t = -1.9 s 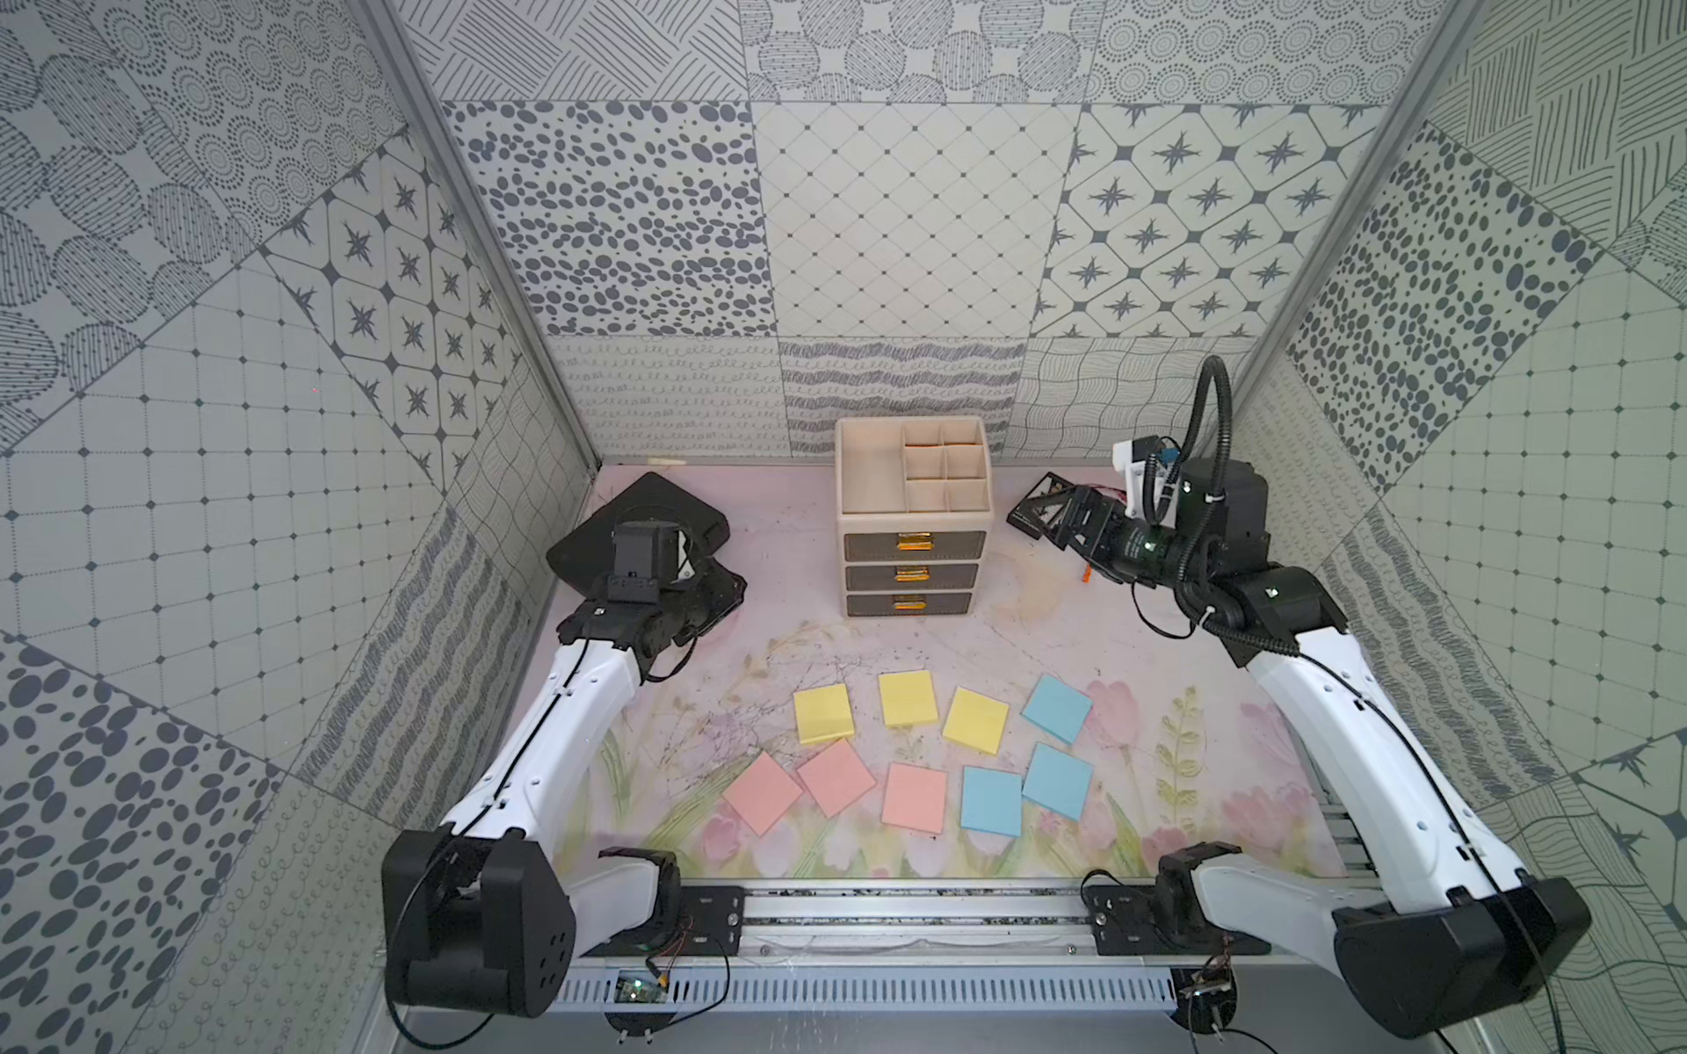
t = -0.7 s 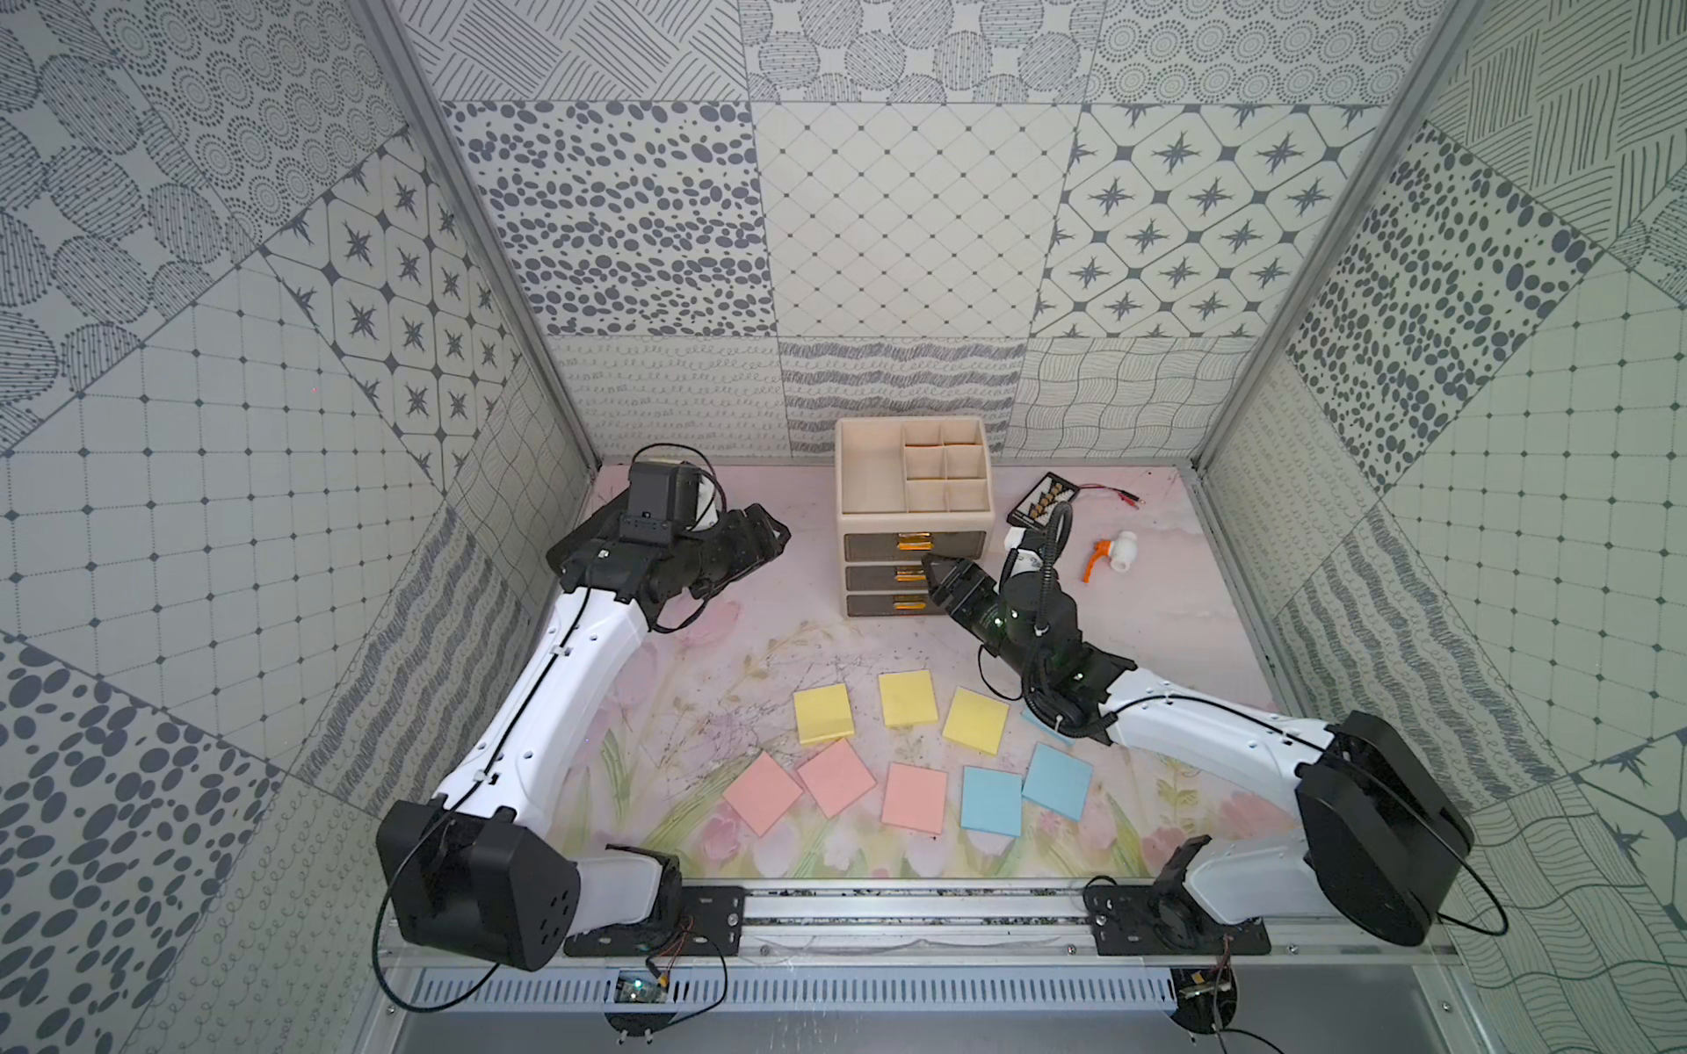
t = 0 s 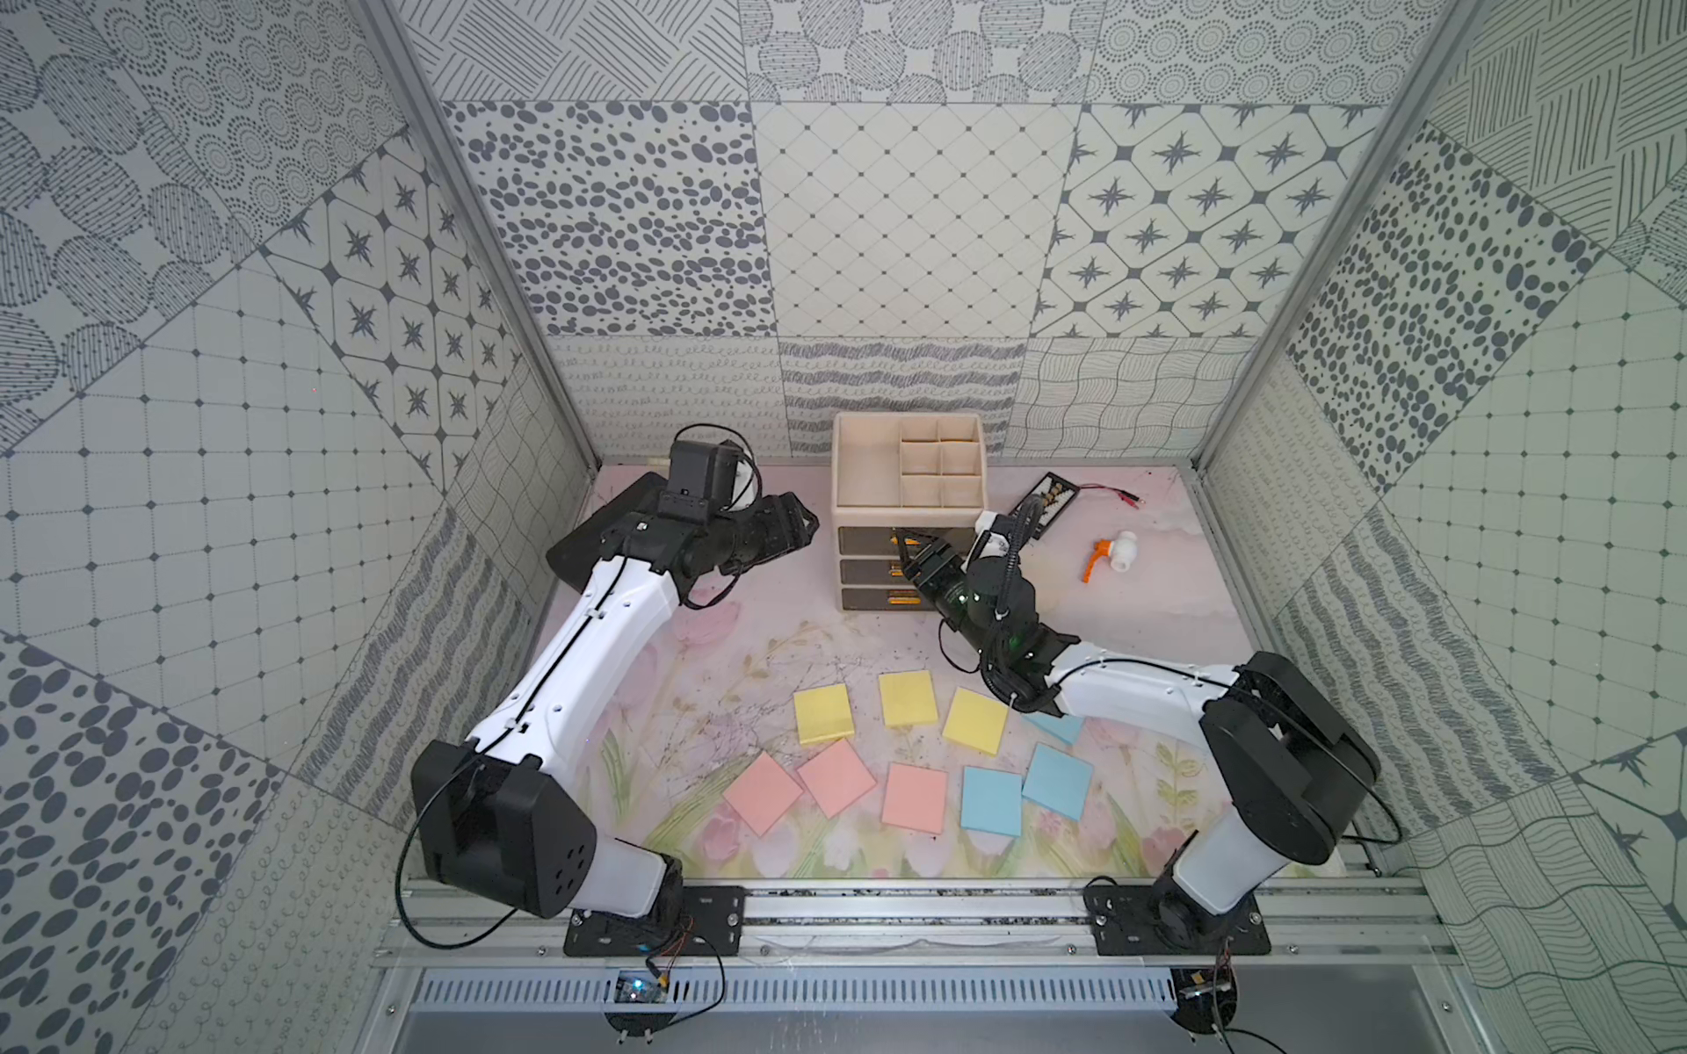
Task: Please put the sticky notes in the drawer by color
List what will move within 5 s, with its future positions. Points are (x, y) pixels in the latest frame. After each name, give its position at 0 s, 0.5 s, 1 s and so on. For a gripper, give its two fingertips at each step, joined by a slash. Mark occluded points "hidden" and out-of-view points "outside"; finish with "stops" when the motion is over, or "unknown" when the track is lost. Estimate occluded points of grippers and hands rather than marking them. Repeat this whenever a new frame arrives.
robot's left gripper: (773, 541)/(816, 522) (785, 503)/(833, 489) (809, 474)/(849, 466) (840, 467)/(858, 465) stops

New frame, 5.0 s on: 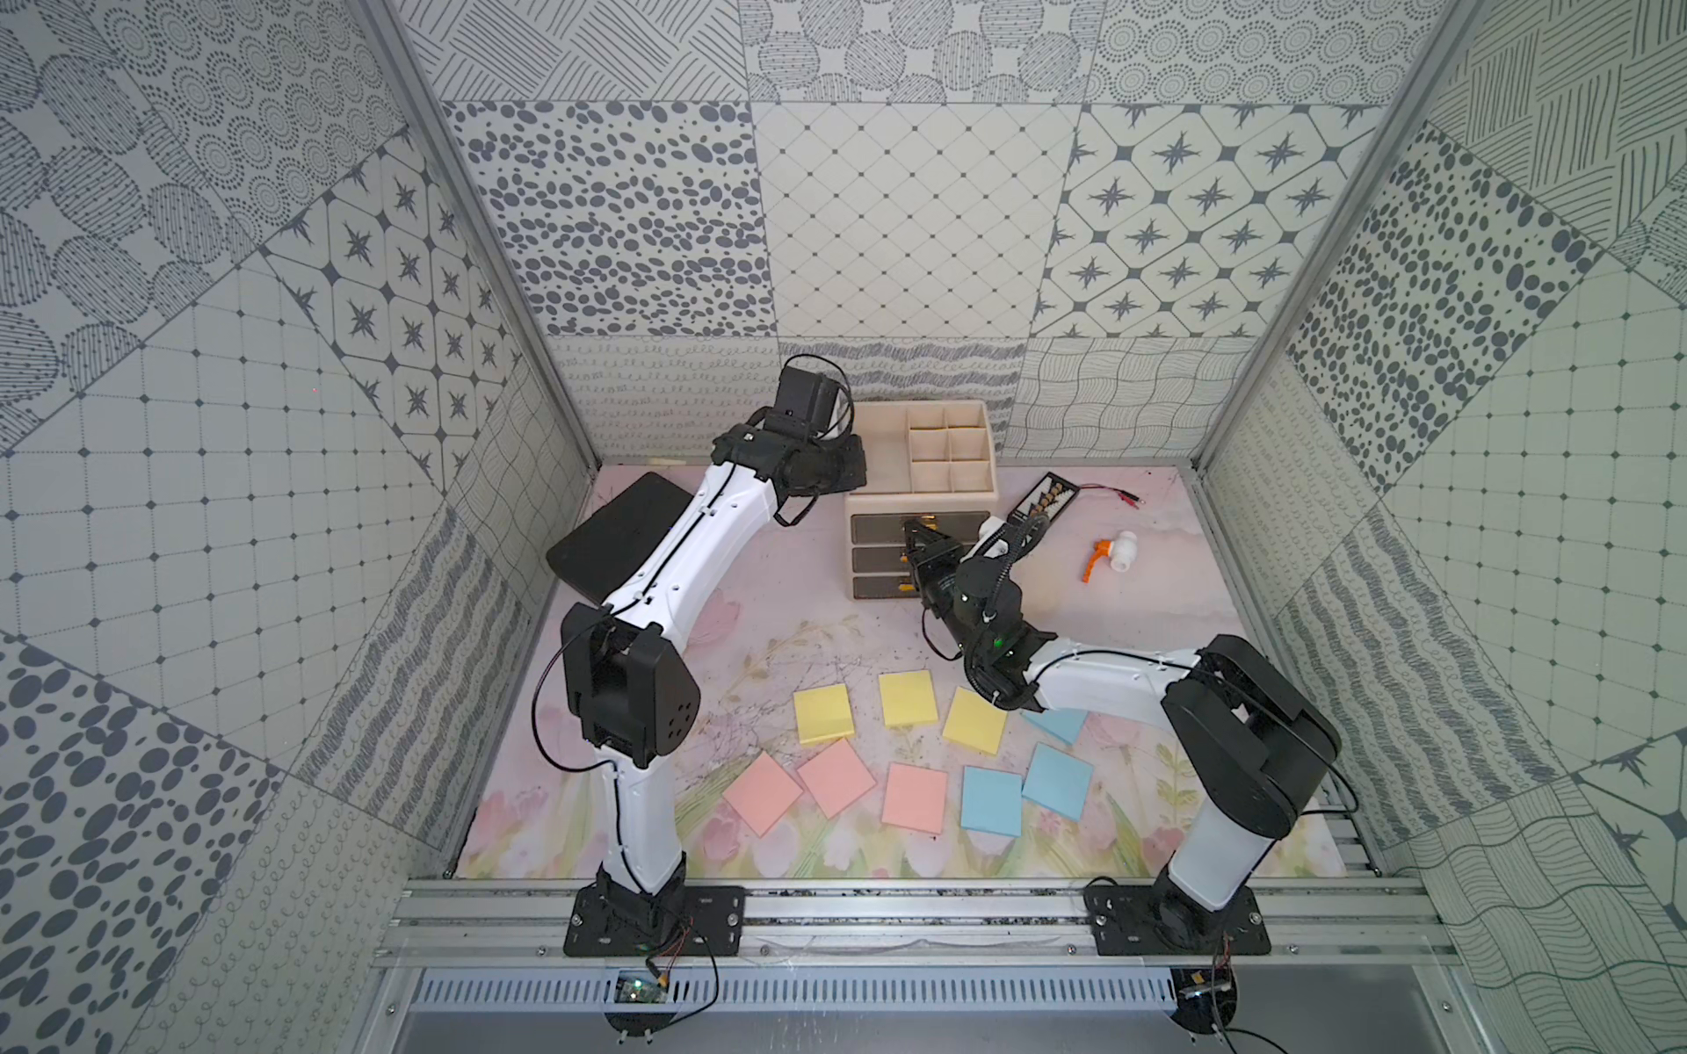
robot's left gripper: (851, 471)/(860, 469) (843, 471)/(851, 470) (846, 467)/(854, 465) (845, 467)/(853, 465) (848, 467)/(856, 465) (849, 464)/(857, 463) (851, 463)/(859, 462) (833, 472)/(882, 465) (810, 450)/(869, 435) (750, 469)/(813, 448) (720, 520)/(786, 500)
robot's right gripper: (905, 524)/(907, 531) (903, 528)/(904, 535) (910, 550)/(911, 557) (908, 567)/(909, 574) (908, 577)/(910, 584) (915, 583)/(917, 591) (902, 579)/(911, 605) (1013, 528)/(1033, 553) (1046, 679)/(1111, 702) (1067, 736)/(1137, 776) (1034, 690)/(1093, 731)

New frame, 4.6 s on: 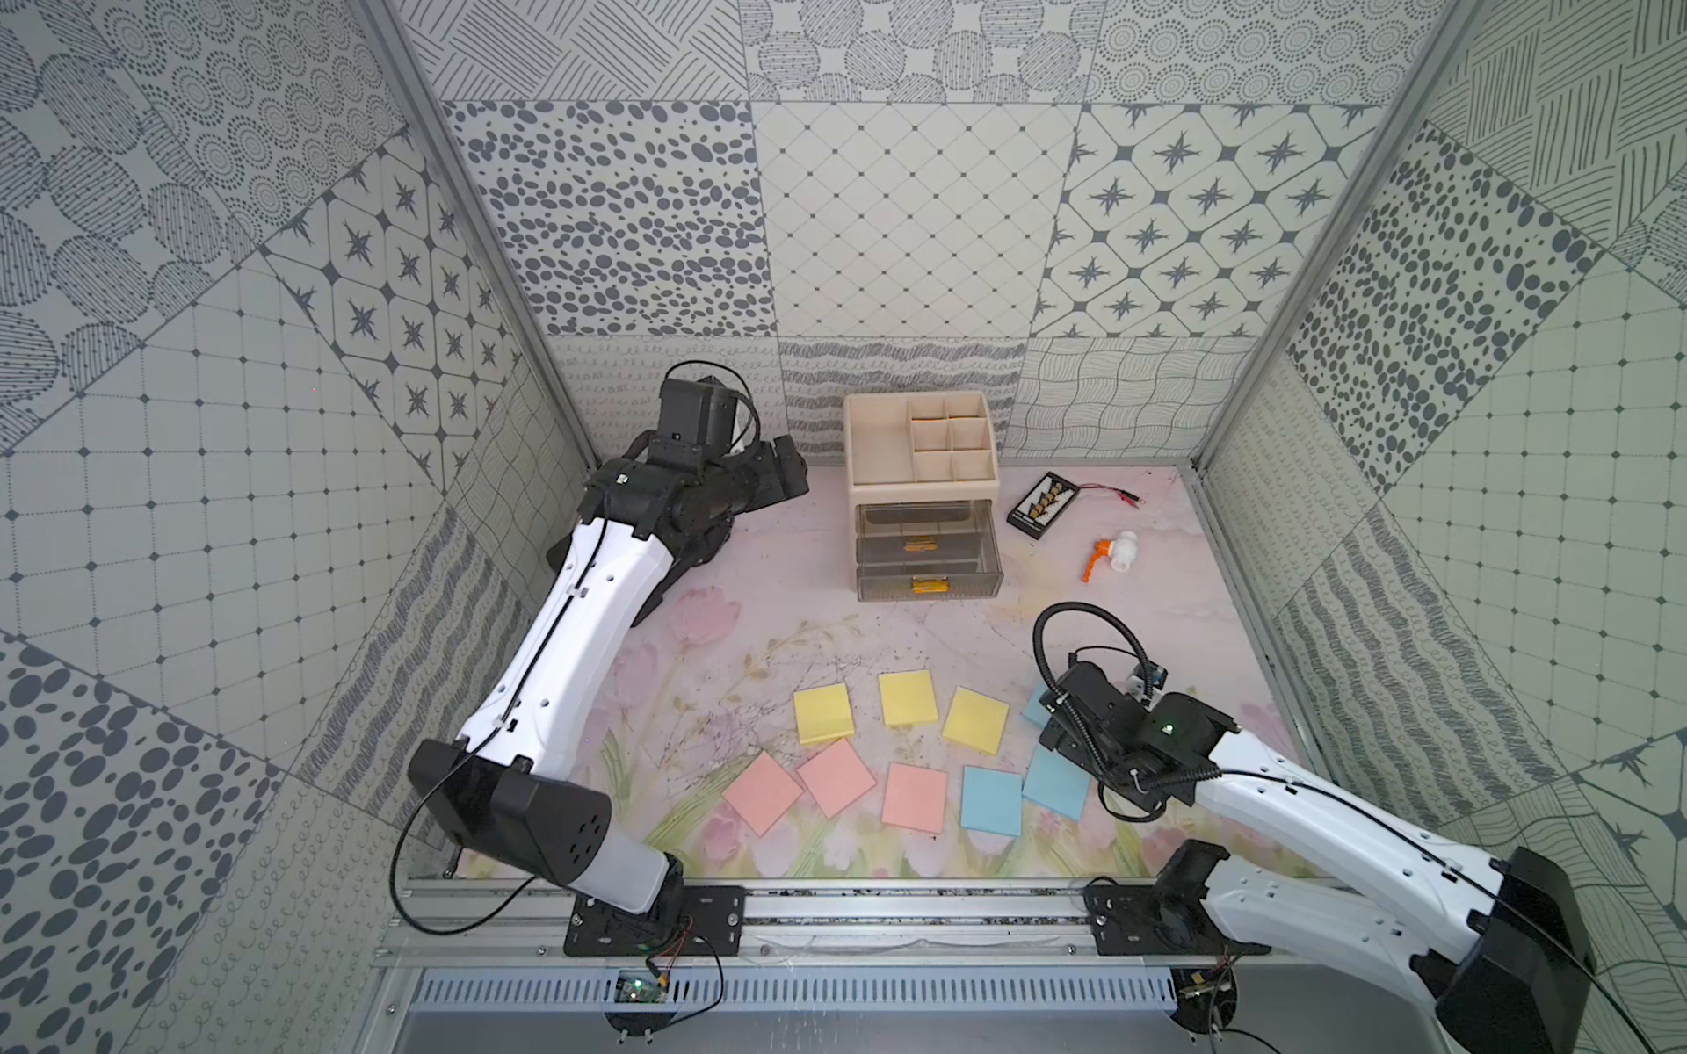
blue sticky note pad: (1054, 706) (1054, 706) (1054, 706) (1054, 706) (1054, 707) (1054, 709) (1060, 702) (1065, 696) (1025, 585) (974, 524) (937, 533)
robot's left gripper: (740, 489)/(803, 467) (719, 521)/(784, 501) (720, 530)/(784, 513) (722, 535)/(785, 519) (721, 537)/(785, 521) (720, 539)/(783, 523) (718, 542)/(782, 526) (714, 546)/(778, 530) stops
robot's right gripper: (1058, 727)/(1124, 770) (1029, 681)/(1088, 720) (1027, 687)/(1087, 721) (1032, 697)/(1093, 732) (1033, 694)/(1092, 729) (1032, 695)/(1091, 729) (1043, 701)/(1087, 728) (1044, 671)/(1089, 701) (1048, 547)/(1092, 577) (936, 507)/(980, 525) (912, 505)/(956, 520)

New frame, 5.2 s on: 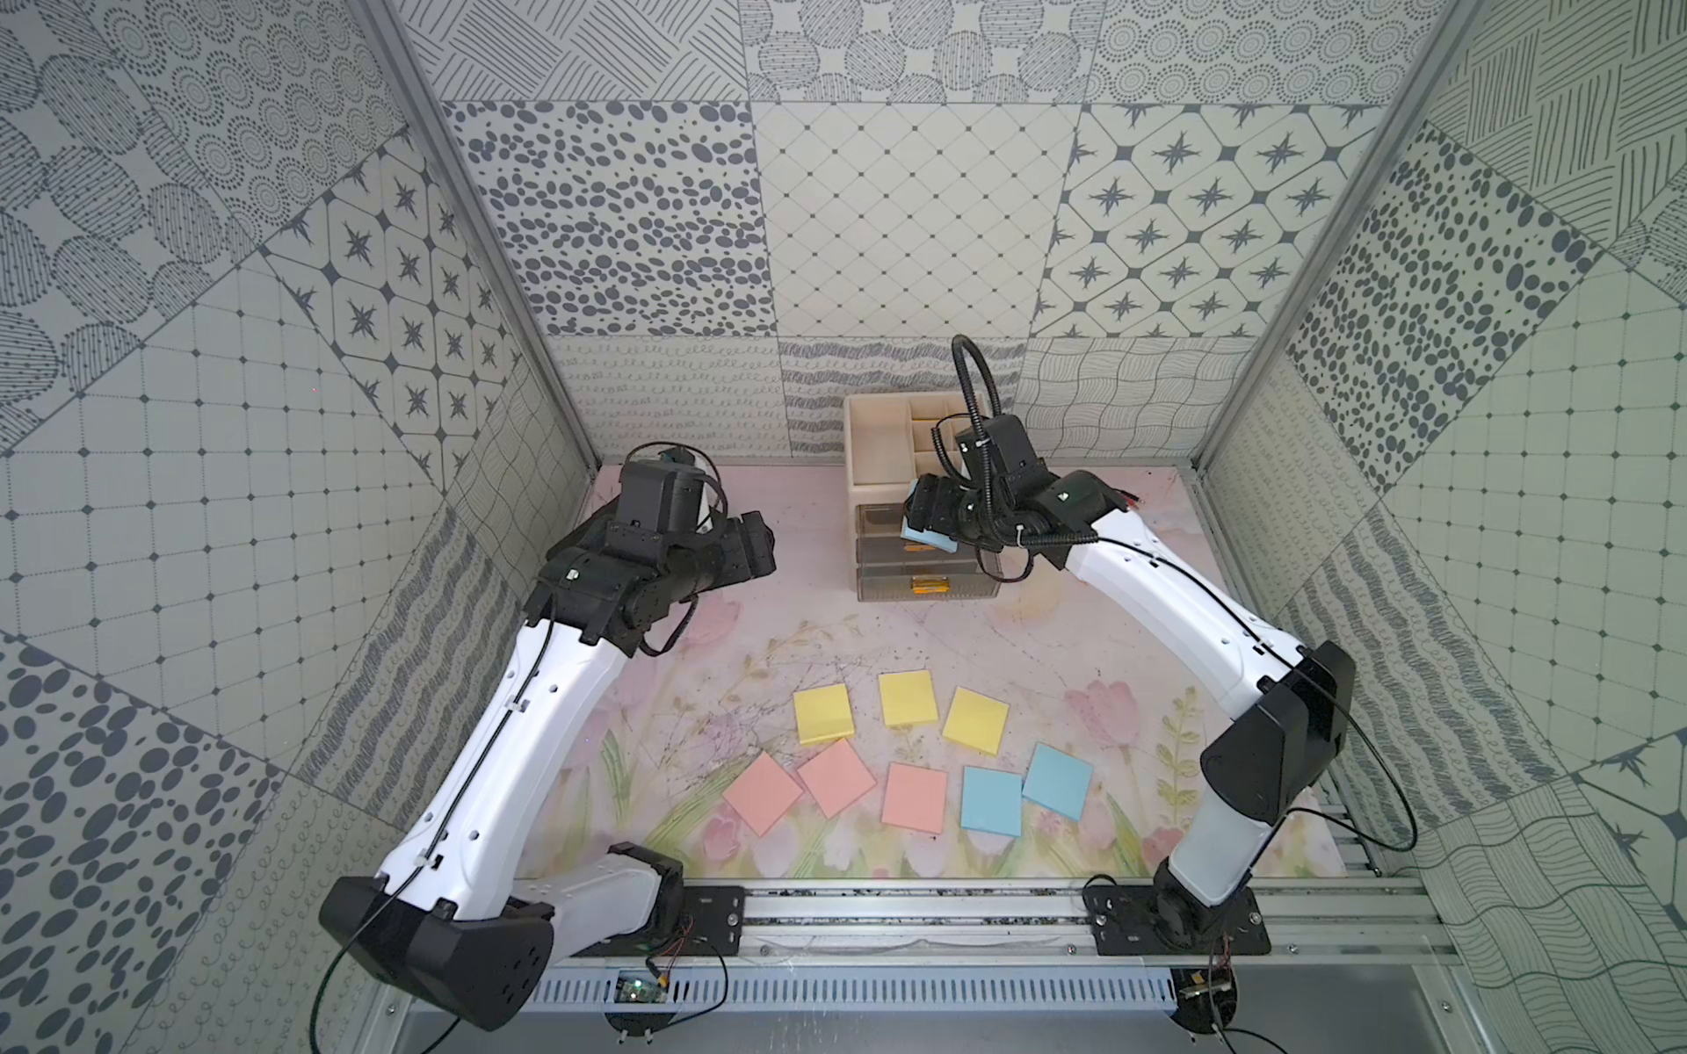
blue sticky note pad: (1057, 780) (1057, 780) (1057, 780) (1057, 780) (1057, 780) (1057, 780) (1057, 780) (1055, 780) (1061, 738) (1024, 601) (971, 532)
robot's right gripper: (906, 506)/(956, 522) (908, 500)/(963, 515) (1025, 550)/(1093, 568) (1048, 731)/(1123, 759) (1027, 758)/(1094, 795) (1027, 761)/(1093, 796) (1023, 763)/(1089, 796) (1029, 764)/(1082, 790) (1035, 722)/(1090, 750) (994, 565)/(1053, 585) (934, 507)/(990, 516)

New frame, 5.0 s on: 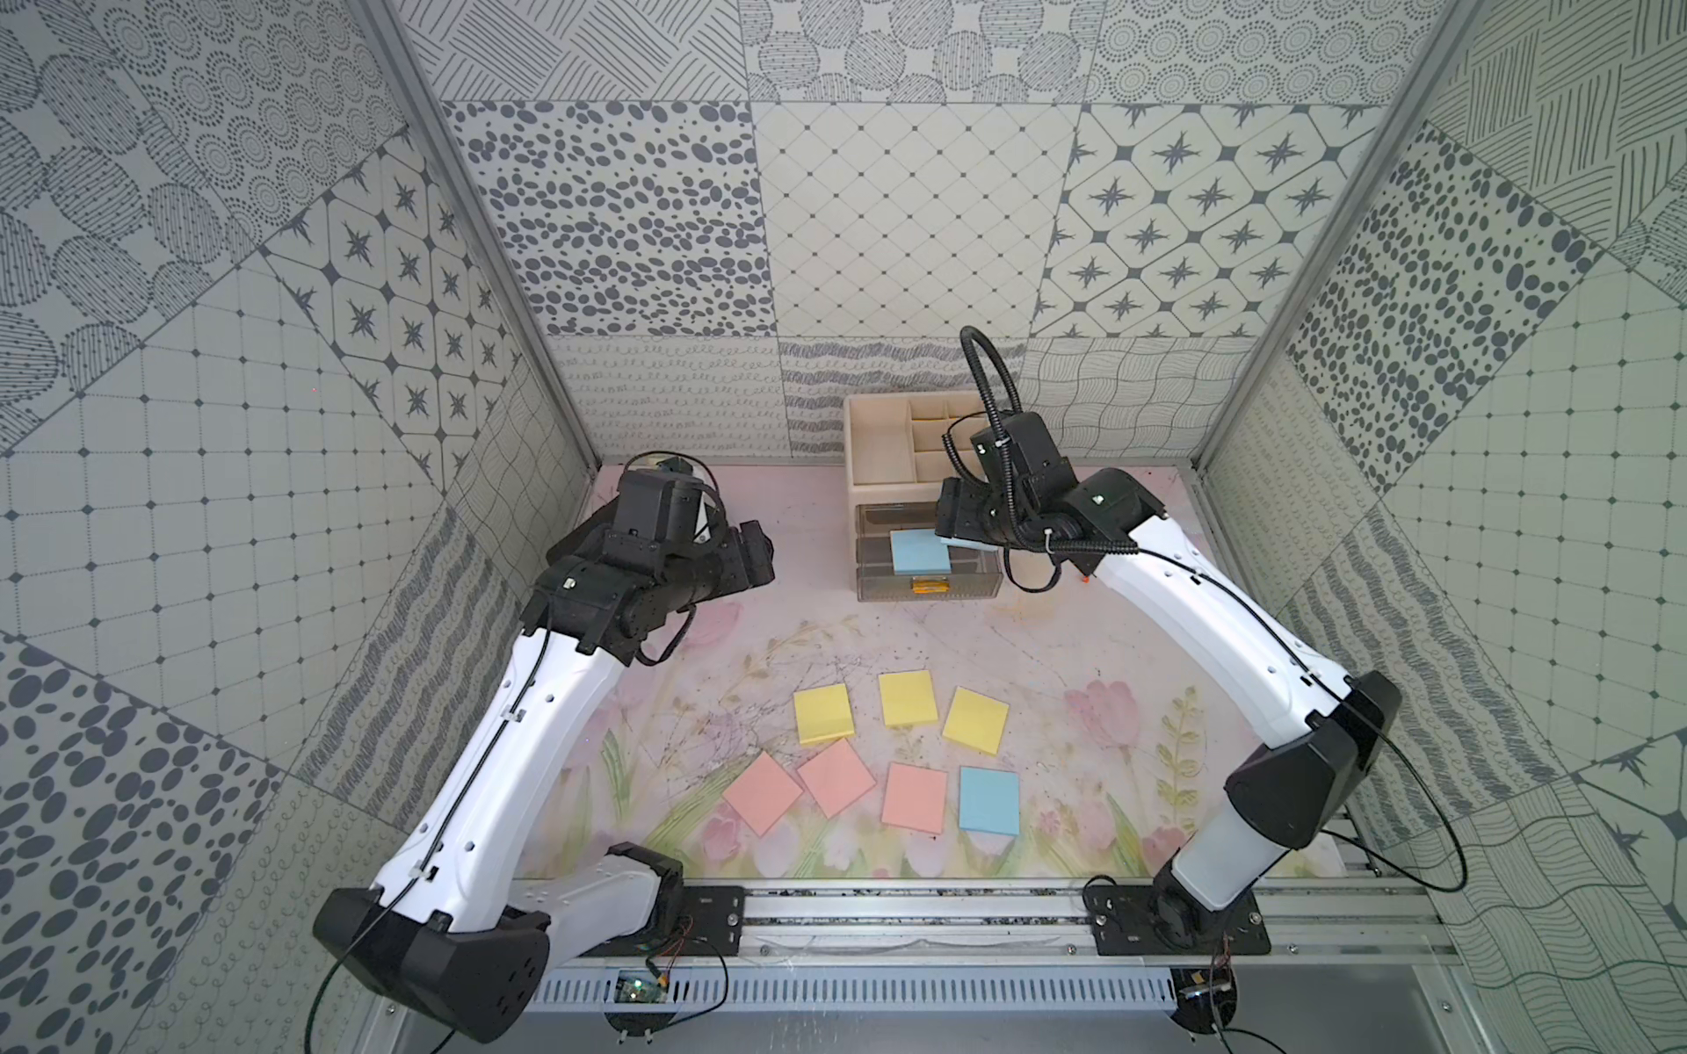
robot's right gripper: (938, 508)/(994, 518) (918, 509)/(973, 516) (918, 506)/(979, 514) (974, 490)/(1046, 499) (1022, 647)/(1096, 657) (981, 762)/(1054, 768) (946, 797)/(1017, 806) stops

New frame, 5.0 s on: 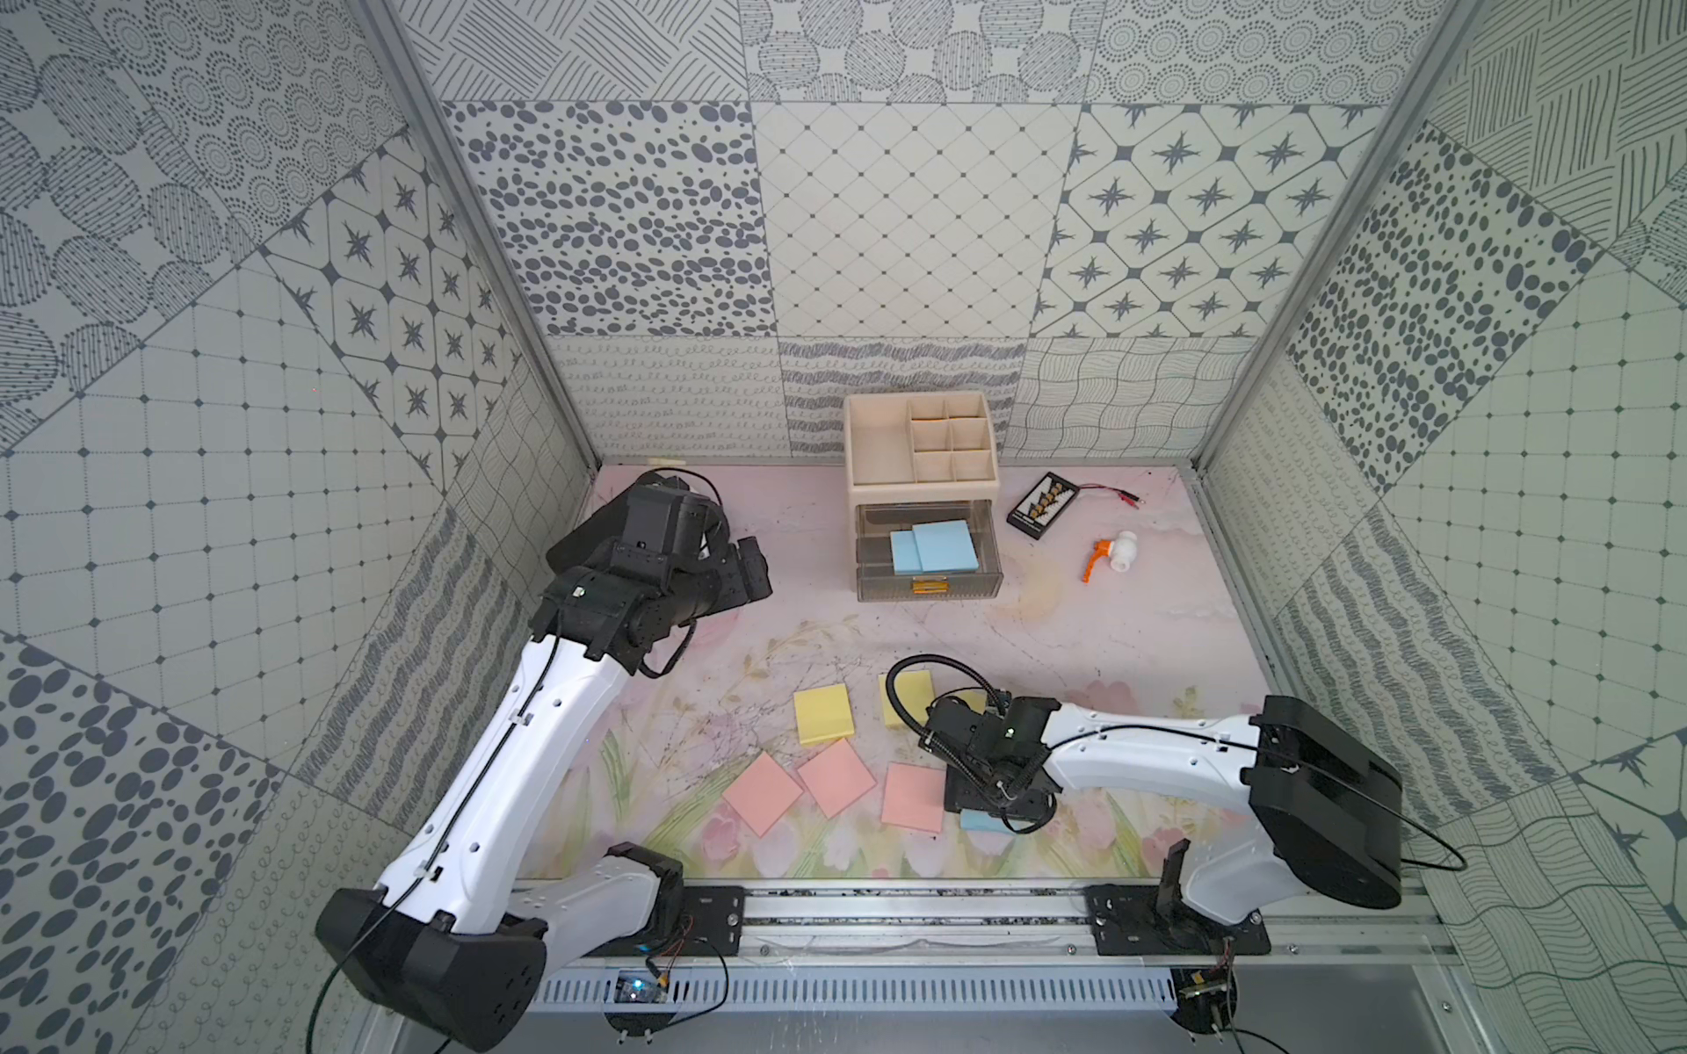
blue sticky note pad: (991, 801) (966, 707) (955, 614) (932, 554) (924, 535) (920, 545) (896, 554) (891, 556) (891, 556) (887, 555) (878, 545)
robot's left gripper: (695, 585)/(762, 564) (694, 588)/(761, 566) (697, 580)/(764, 558) (701, 574)/(768, 551) (705, 576)/(771, 554) (715, 567)/(780, 545) (735, 529)/(791, 507) (794, 460)/(852, 444) (825, 444)/(872, 437) (842, 458)/(861, 456) (848, 453)/(856, 453)
robot's right gripper: (960, 796)/(1017, 804) (919, 707)/(980, 709) (923, 575)/(983, 578) (886, 517)/(942, 517) (896, 516)/(952, 516) (894, 531)/(955, 531) (916, 504)/(968, 503) (967, 579)/(978, 579) (929, 590)/(952, 590) (908, 593)/(929, 592) (893, 583)/(914, 580)

